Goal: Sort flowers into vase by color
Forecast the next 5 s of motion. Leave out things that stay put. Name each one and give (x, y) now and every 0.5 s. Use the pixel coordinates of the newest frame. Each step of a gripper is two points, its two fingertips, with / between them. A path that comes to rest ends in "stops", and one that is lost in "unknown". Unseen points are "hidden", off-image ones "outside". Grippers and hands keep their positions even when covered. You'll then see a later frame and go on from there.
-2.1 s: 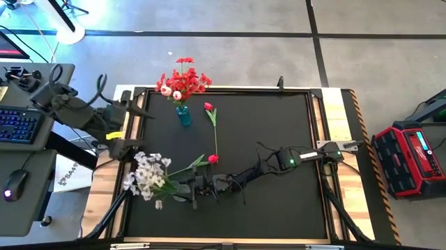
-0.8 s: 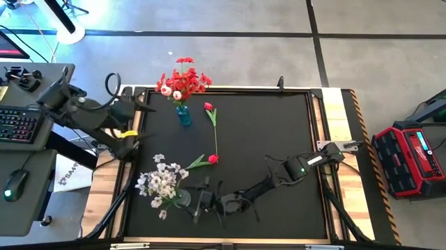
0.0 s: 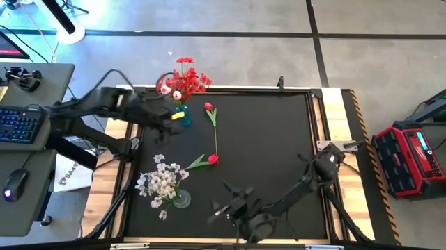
left gripper: (176, 135)/(179, 132) (183, 139)/(185, 137) (181, 144)/(184, 142) (180, 149)/(182, 147) (181, 152)/(184, 150) (183, 156)/(185, 154) (177, 163)/(183, 159) (169, 172)/(178, 164) (169, 177)/(174, 167) (172, 175)/(175, 170) (173, 172)/(174, 169)
right gripper: (212, 201)/(222, 181) (225, 166)/(236, 158) (225, 151)/(238, 136) (224, 137)/(240, 115) (216, 133)/(227, 117) (208, 130)/(214, 120) (207, 136)/(211, 129) (210, 145)/(215, 138) stops

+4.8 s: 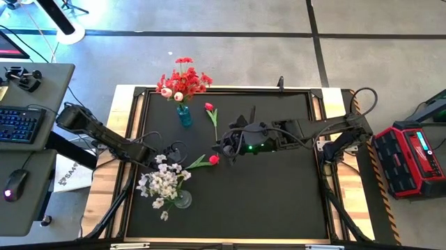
red tulip: (194, 166) (193, 162) (188, 157) (179, 159) (170, 162) (177, 168) (189, 166) (192, 165) (192, 164) (192, 163) (186, 168)
left gripper: (174, 174)/(175, 171) (174, 170)/(175, 167) (183, 161)/(184, 159) (177, 163)/(179, 160) (172, 165)/(173, 162) (179, 173)/(180, 170) (188, 171)/(190, 168) (190, 170)/(192, 167) (189, 172)/(192, 166) (188, 175)/(193, 165) (176, 167)/(184, 155)
right gripper: (211, 147)/(216, 141) (211, 146)/(216, 139) (212, 145)/(217, 139) (217, 145)/(221, 139) (221, 144)/(225, 138) (222, 150)/(225, 145) (195, 171)/(197, 161) (190, 169)/(193, 158) (191, 167)/(192, 160) (191, 165)/(192, 162) (185, 171)/(185, 168)

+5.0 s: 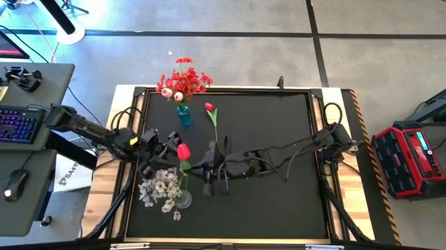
red tulip: (185, 169) (184, 168) (182, 176) (183, 183) (184, 186) (184, 182) (184, 177) stops
left gripper: (176, 167)/(183, 154) (175, 164)/(183, 152) (175, 164)/(183, 152) (175, 163)/(183, 152) (176, 160)/(182, 150) (176, 154)/(180, 144) (176, 149)/(179, 140) (176, 148)/(177, 139) (175, 148)/(176, 139) (173, 148)/(173, 140) (169, 149)/(167, 141)
right gripper: (185, 172)/(185, 169) (184, 171)/(184, 168) (182, 178)/(182, 175) (182, 185)/(180, 177) (183, 188)/(179, 177) (187, 180)/(184, 169) (200, 168)/(202, 156) (216, 160)/(220, 150) (229, 159)/(233, 152) (230, 151)/(233, 146) (211, 136)/(214, 127)

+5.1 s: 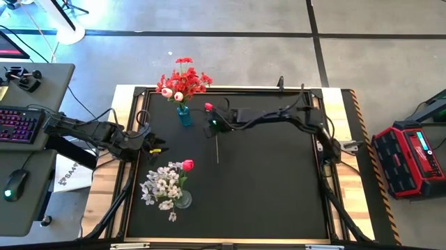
red tulip: (214, 128) (217, 131) (219, 135) (214, 144) (205, 149) (187, 145) (169, 142) (171, 143) (172, 144) (162, 156) (167, 168)
left gripper: (169, 149)/(166, 142) (169, 150)/(166, 142) (169, 151)/(167, 143) (171, 151)/(170, 144) (171, 150)/(171, 142) (168, 148)/(170, 138) (166, 146)/(169, 135) (166, 145)/(168, 138) (167, 144)/(167, 141) (162, 156)/(163, 153) (163, 168)/(166, 166)
right gripper: (208, 133)/(210, 123) (211, 130)/(214, 124) (213, 130)/(215, 127) (208, 140)/(210, 138) (200, 146)/(202, 144) (188, 146)/(190, 143) (176, 146)/(177, 143) (177, 147)/(178, 142) (177, 147)/(178, 140) (207, 133)/(208, 128) (214, 133)/(215, 127)

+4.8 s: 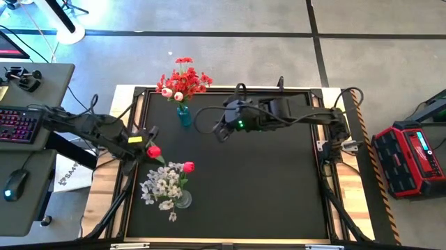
red tulip: (164, 164) (170, 175) (169, 178) (159, 172) (157, 171) (159, 173) (164, 179) (164, 182) (164, 181) (163, 178) (162, 177)
left gripper: (162, 165)/(164, 162) (165, 174)/(167, 171) (163, 175)/(166, 173) (156, 168)/(158, 166) (154, 168)/(156, 165) (155, 171)/(157, 168) (158, 177)/(161, 175) (157, 180)/(161, 177) (153, 179)/(163, 174) (146, 175)/(161, 167) (139, 164)/(150, 154)
right gripper: (213, 132)/(214, 126) (215, 133)/(216, 128) (216, 134)/(217, 128) (216, 134)/(217, 128) (213, 133)/(215, 128) (211, 131)/(212, 126) (209, 128)/(210, 123) (210, 128)/(211, 122) (210, 129)/(212, 124) (206, 128)/(208, 123) (202, 126)/(207, 120)

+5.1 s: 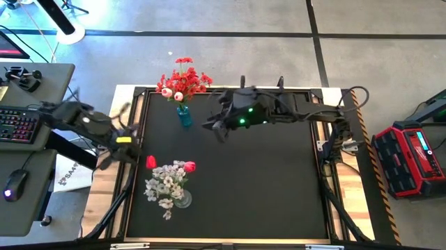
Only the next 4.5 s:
left gripper: (138, 162)/(148, 151) (120, 146)/(128, 133) (131, 138)/(135, 131) (144, 136)/(145, 132) (157, 139)/(158, 137) (163, 138)/(163, 136) (163, 138)/(163, 135) (168, 143)/(168, 141) (173, 150)/(173, 148) (175, 149)/(175, 147)
right gripper: (201, 126)/(207, 119) (223, 112)/(224, 109) (230, 127)/(231, 125) (242, 135)/(243, 132) (260, 131)/(260, 129) (274, 130)/(274, 128) (284, 131)/(284, 129) (282, 135)/(282, 133) stops

